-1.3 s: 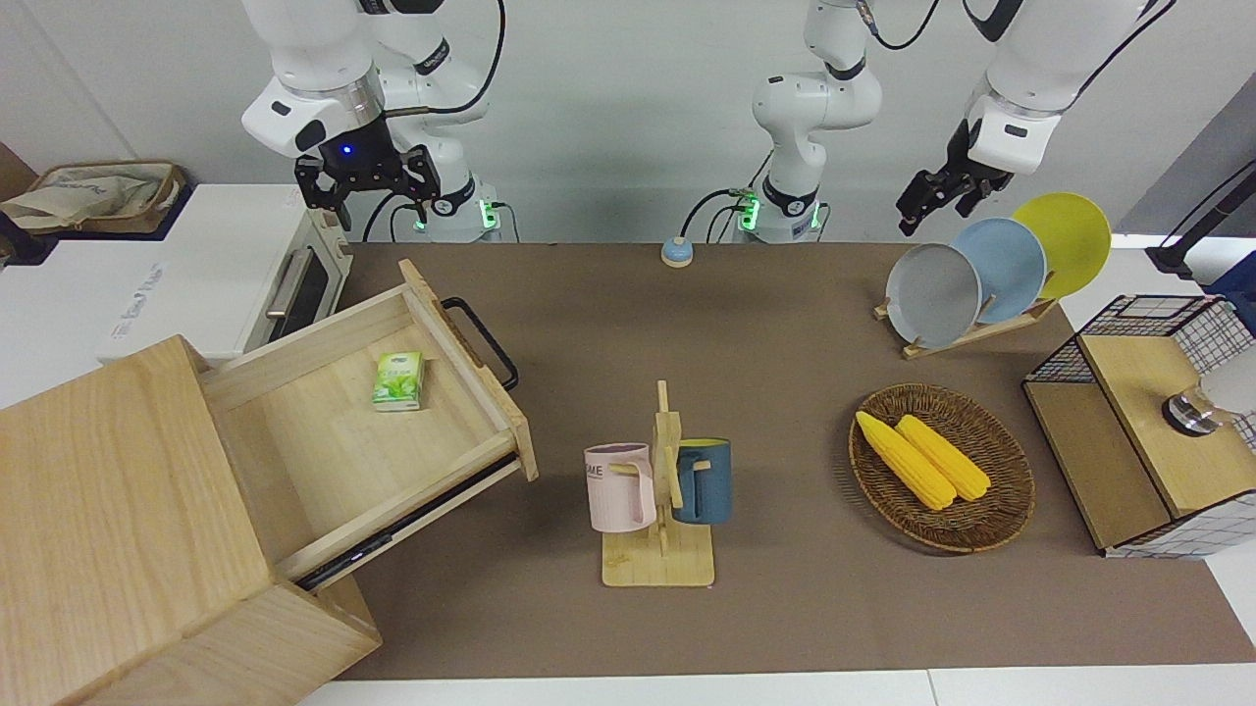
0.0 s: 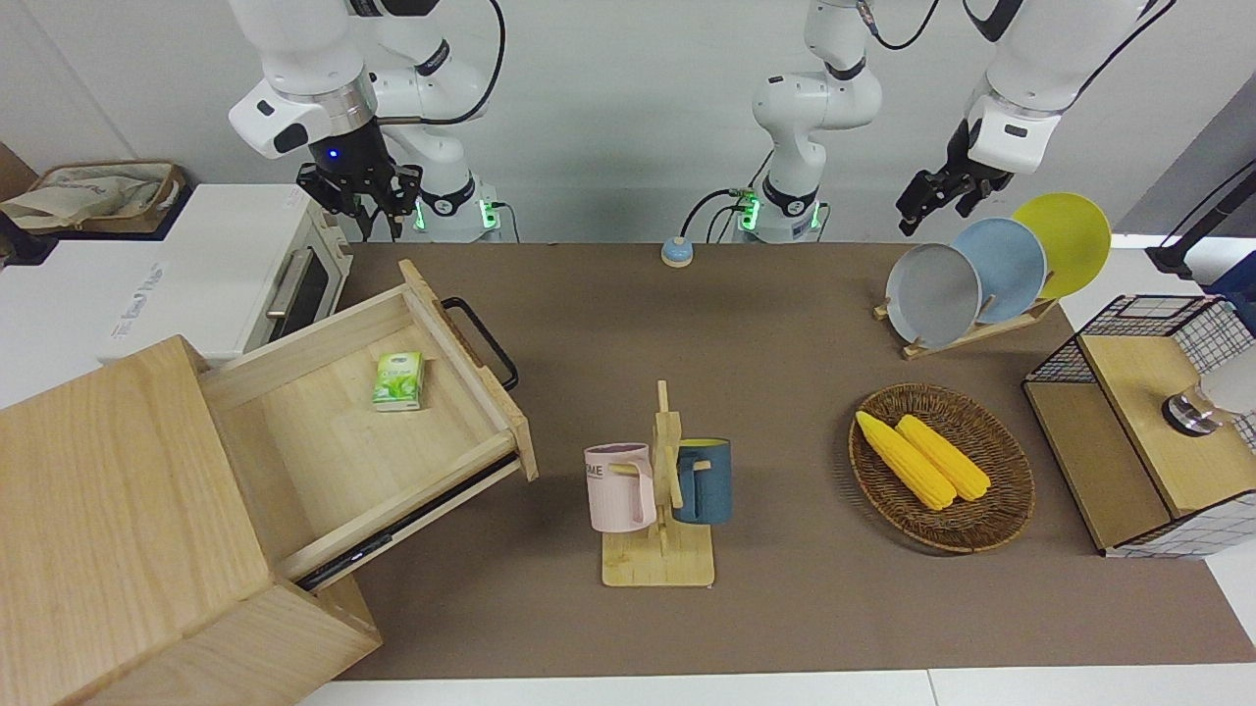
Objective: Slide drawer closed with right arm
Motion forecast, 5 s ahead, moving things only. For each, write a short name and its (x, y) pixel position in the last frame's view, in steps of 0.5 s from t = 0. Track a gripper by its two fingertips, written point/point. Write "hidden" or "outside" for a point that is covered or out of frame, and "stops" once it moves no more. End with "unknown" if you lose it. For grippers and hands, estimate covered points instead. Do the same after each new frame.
wooden drawer with black handle: (357, 428) (357, 428) (357, 428) (357, 428) (357, 428) (357, 428) (355, 429) (351, 431) (319, 448) (261, 478) (210, 506)
small green box: (398, 380) (398, 380) (398, 380) (398, 380) (398, 380) (398, 380) (396, 382) (392, 383) (360, 399) (302, 428) hidden
robot's right gripper: (397, 227)/(401, 228) (459, 214)/(461, 215) (521, 237)/(523, 238) (541, 270)/(543, 272) (536, 293)/(538, 294) (525, 328)/(525, 328) (520, 345)/(521, 345) (505, 355)/(505, 356) (473, 371)/(473, 372) (419, 393)/(419, 393) (364, 411)/(364, 411)

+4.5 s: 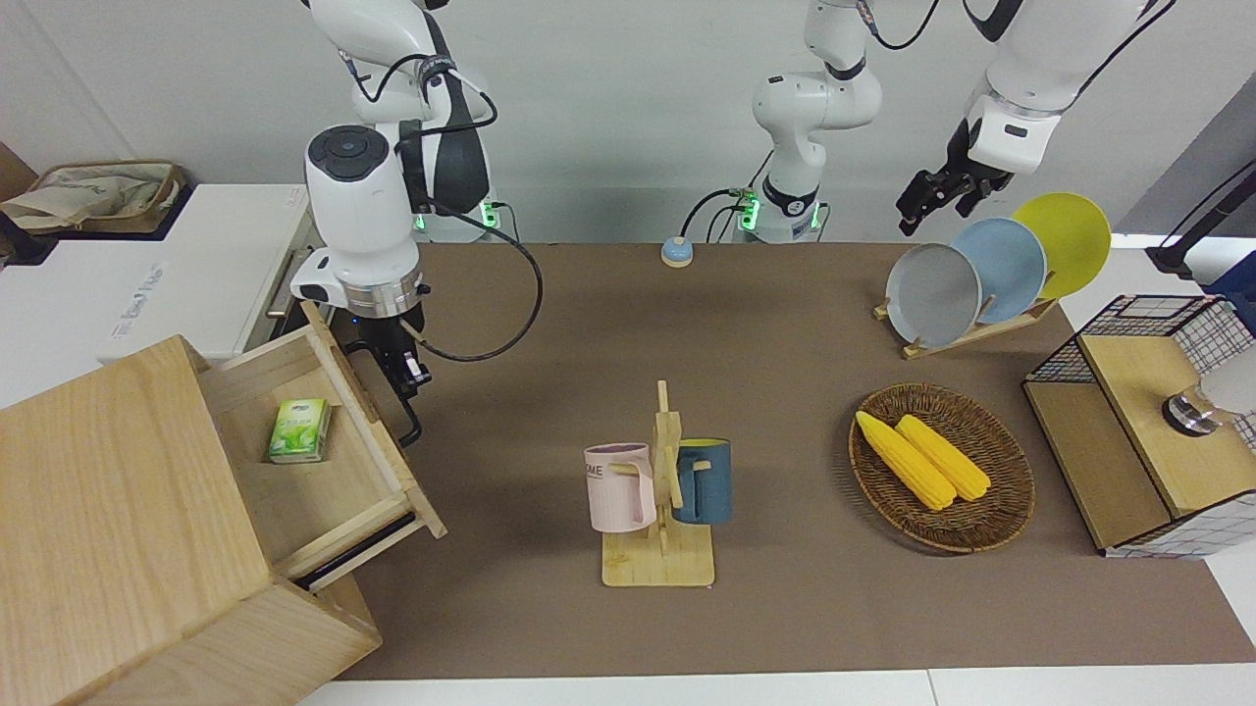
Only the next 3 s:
wooden drawer with black handle: (257, 481) (207, 508) (161, 532) (148, 540) (135, 547) stops
robot's right gripper: (415, 394)/(415, 395) (360, 412)/(360, 412) (311, 429)/(311, 429) (290, 433)/(291, 434) (320, 426)/(321, 427) (376, 353)/(399, 360) (353, 296)/(424, 296)

